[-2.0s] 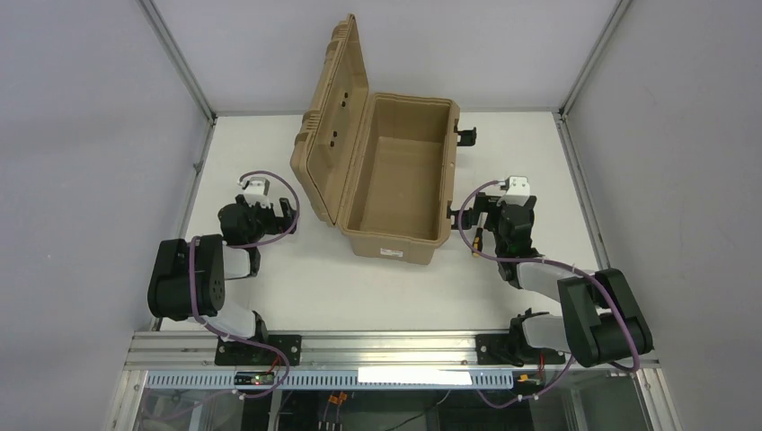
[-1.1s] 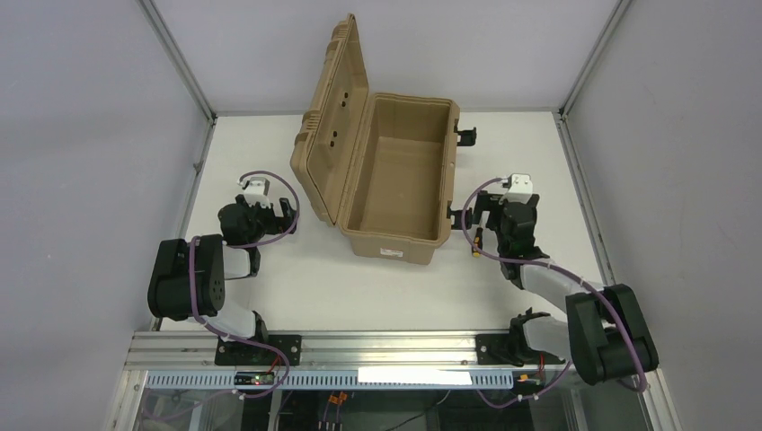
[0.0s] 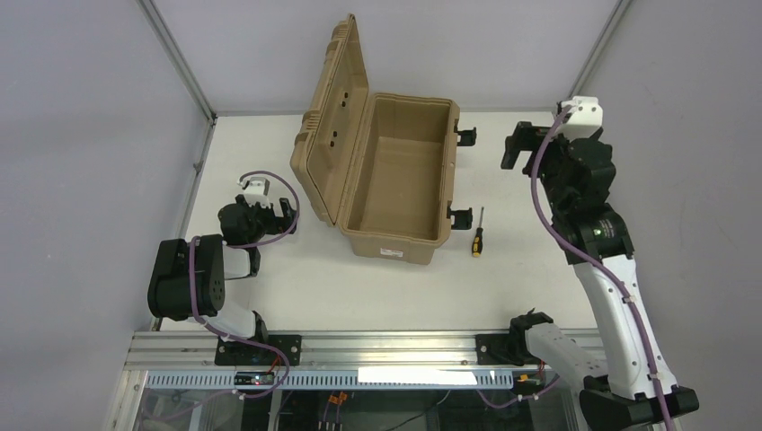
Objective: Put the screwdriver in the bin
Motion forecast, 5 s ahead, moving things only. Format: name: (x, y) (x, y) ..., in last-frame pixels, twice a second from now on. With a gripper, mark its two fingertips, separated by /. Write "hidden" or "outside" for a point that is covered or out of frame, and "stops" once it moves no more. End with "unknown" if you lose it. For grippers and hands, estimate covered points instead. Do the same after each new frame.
black and yellow screwdriver: (479, 235) (479, 235) (479, 235) (479, 235) (479, 235) (479, 235) (479, 235) (479, 234) (484, 234) (495, 199) (496, 168)
right gripper: (506, 168)/(527, 174) (525, 136)/(551, 143) (524, 132)/(550, 137) (505, 139)/(529, 140) (486, 161)/(506, 161) (475, 197)/(494, 197) (472, 217)/(488, 218) (471, 236)/(486, 237) (478, 232)/(489, 234) (490, 200)/(499, 202) (490, 170)/(500, 172)

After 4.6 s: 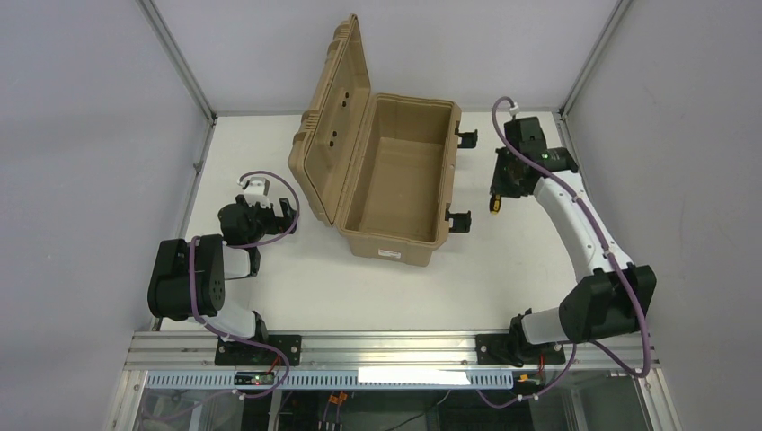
black and yellow screwdriver: (498, 192) (496, 164) (487, 140) (429, 143) (405, 150) (405, 184) (401, 196) (398, 206) stops
right gripper: (492, 193)/(501, 195) (490, 165)/(500, 167) (481, 141)/(492, 143) (424, 145)/(435, 145) (399, 151)/(410, 152) (399, 185)/(410, 186) (390, 198)/(406, 199) (382, 209)/(404, 210) (378, 201)/(403, 201) (378, 173)/(400, 173) (385, 146)/(407, 146)

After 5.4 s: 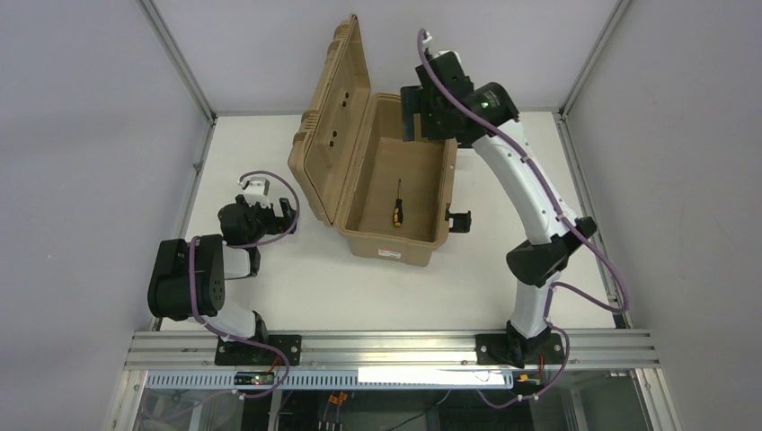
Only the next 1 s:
right gripper: (408, 141)/(431, 141) (475, 131)/(498, 131) (499, 133)/(523, 134)

